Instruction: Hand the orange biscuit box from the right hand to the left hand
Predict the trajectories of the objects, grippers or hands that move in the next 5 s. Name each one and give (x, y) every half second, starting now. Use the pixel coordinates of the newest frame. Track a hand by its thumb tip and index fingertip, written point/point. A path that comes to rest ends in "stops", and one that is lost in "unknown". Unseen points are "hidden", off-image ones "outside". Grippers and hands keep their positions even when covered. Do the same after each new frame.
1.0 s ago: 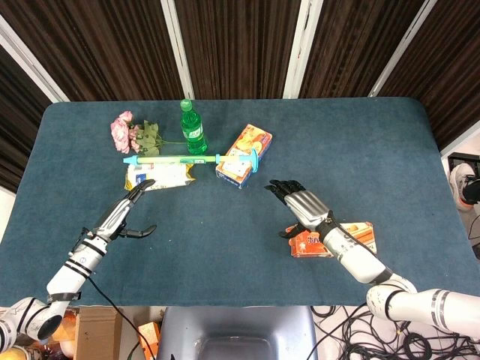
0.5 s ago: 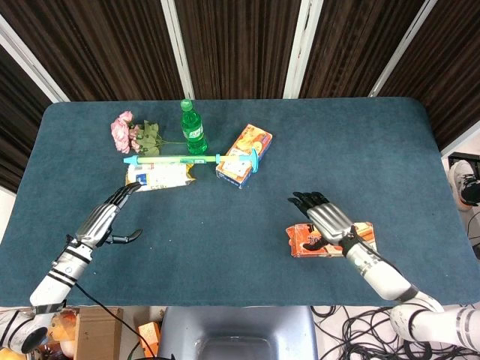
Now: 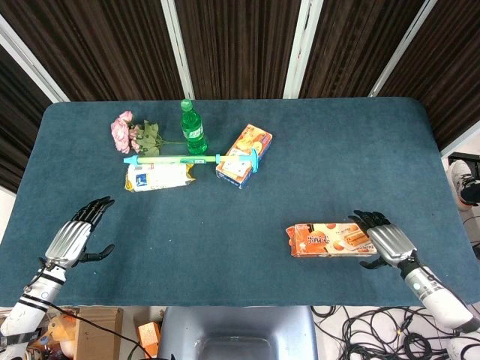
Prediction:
orange biscuit box: (331, 240) (331, 240) (303, 232) (242, 217) (195, 216) (185, 213) (180, 207) (171, 212) (167, 215) (142, 230) (129, 239)
left robot hand: (114, 245)/(114, 200) (113, 246)/(114, 202) (124, 251)/(127, 205) (142, 250)/(149, 200) (155, 243)/(162, 192) (153, 241)/(162, 190) (155, 239)/(160, 188) (155, 233)/(160, 183) (148, 237)/(149, 199) (120, 252)/(122, 216) (98, 259)/(100, 217)
right robot hand: (360, 263)/(349, 217) (353, 258)/(343, 218) (325, 248)/(317, 214) (271, 231)/(258, 194) (225, 230)/(211, 191) (213, 227)/(199, 188) (209, 223)/(196, 183) (200, 229)/(187, 185) (212, 229)/(197, 182) (267, 229)/(250, 178) (310, 236)/(295, 183)

